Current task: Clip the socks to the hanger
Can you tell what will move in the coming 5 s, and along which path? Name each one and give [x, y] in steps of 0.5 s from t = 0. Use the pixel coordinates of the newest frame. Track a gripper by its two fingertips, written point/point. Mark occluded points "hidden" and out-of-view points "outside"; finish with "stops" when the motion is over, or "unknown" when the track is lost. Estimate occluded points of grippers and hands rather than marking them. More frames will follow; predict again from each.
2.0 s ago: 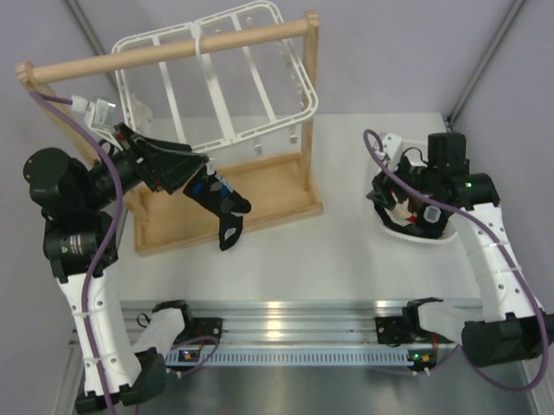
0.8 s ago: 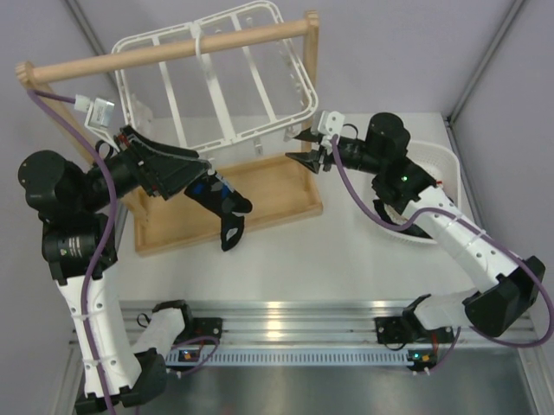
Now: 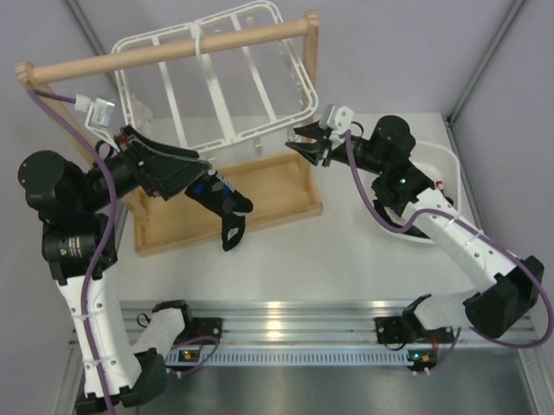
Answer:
black sock with blue and grey patches: [222, 203] [221, 203] [206, 201] [211, 204] stops
robot's left gripper: [198, 151]/[208, 161] [194, 142]/[206, 153] [190, 132]/[205, 139] [203, 141]/[219, 150] [248, 118]/[264, 131] [262, 149]/[279, 164] [255, 151]/[279, 170] [255, 152]/[279, 163] [258, 148]/[282, 153] [259, 147]/[278, 148] [262, 143]/[280, 144]
robot's right gripper: [286, 141]/[290, 130] [286, 140]/[288, 135] [276, 148]/[278, 142] stops

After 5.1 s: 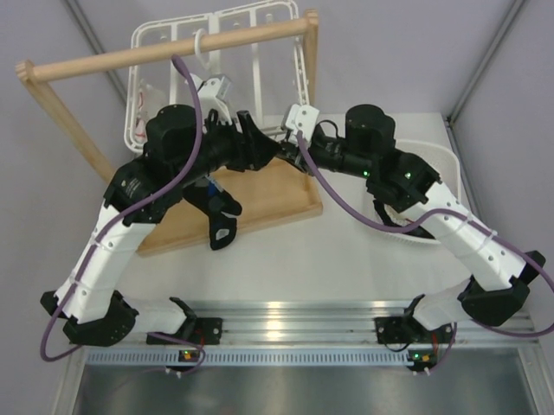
white plastic clip hanger: [215, 77] [212, 80] [211, 81] [208, 83] [204, 83] stops
robot's left gripper: [262, 144]/[279, 145] [263, 144]/[278, 145] [266, 143]/[277, 144] [266, 141]/[276, 143] [266, 138]/[274, 139] [266, 135]/[272, 136] [266, 135]/[271, 135] stops
robot's right gripper: [272, 153]/[274, 147] [270, 154]/[272, 148] [271, 154]/[273, 147] [270, 156]/[273, 146] [267, 168]/[276, 140] [286, 190]/[296, 160] [342, 172]/[352, 157] [390, 178]/[395, 168] [393, 226]/[397, 209] [380, 228]/[384, 213] [381, 207]/[381, 206]

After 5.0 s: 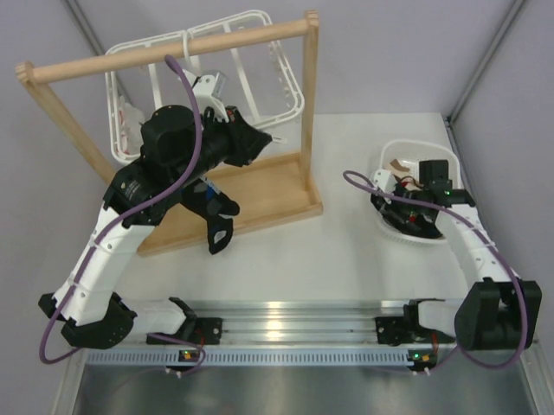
black sock with blue and grey patches: [406, 216] [397, 169] [333, 193] [317, 182] [308, 188] [314, 184] [302, 182] [303, 182] [300, 183] [295, 183] [289, 185]
robot's right gripper: [381, 209]/[381, 208] [397, 136]/[398, 135] [335, 149]/[336, 148] [313, 156]/[313, 156] [320, 152]/[321, 152] [314, 151]/[314, 150] [309, 148]/[310, 148] [308, 146]/[309, 146] [303, 148]/[303, 148] [296, 152]/[296, 151] [294, 154]/[295, 153]

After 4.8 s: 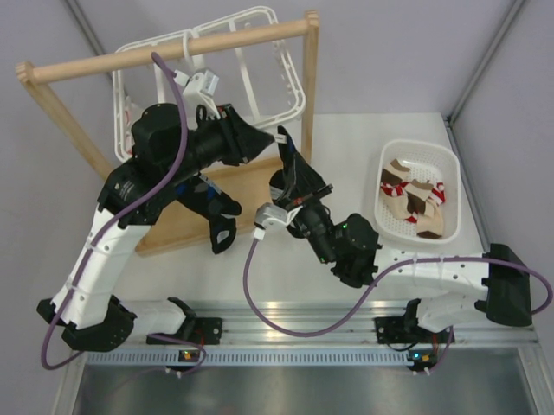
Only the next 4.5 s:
black sock with blue and grey patches: [212, 206] [207, 206] [206, 207] [207, 205] [215, 203] [222, 203] [224, 202] [222, 203] [215, 202] [209, 201]
robot's left gripper: [264, 136]/[271, 136] [248, 137]/[272, 139] [240, 144]/[265, 155] [208, 134]/[237, 144] [170, 141]/[201, 143] [133, 161]/[168, 162] [153, 171]/[182, 172] [158, 178]/[190, 181] [162, 191]/[197, 201] [153, 212]/[189, 220]
robot's right gripper: [294, 154]/[295, 153] [294, 152]/[294, 151] [286, 157]/[287, 155] [279, 169]/[292, 151] [296, 173]/[318, 145] [327, 145]/[359, 119] [306, 102]/[334, 85] [299, 98]/[325, 86] [333, 143]/[364, 126] [359, 174]/[395, 155]

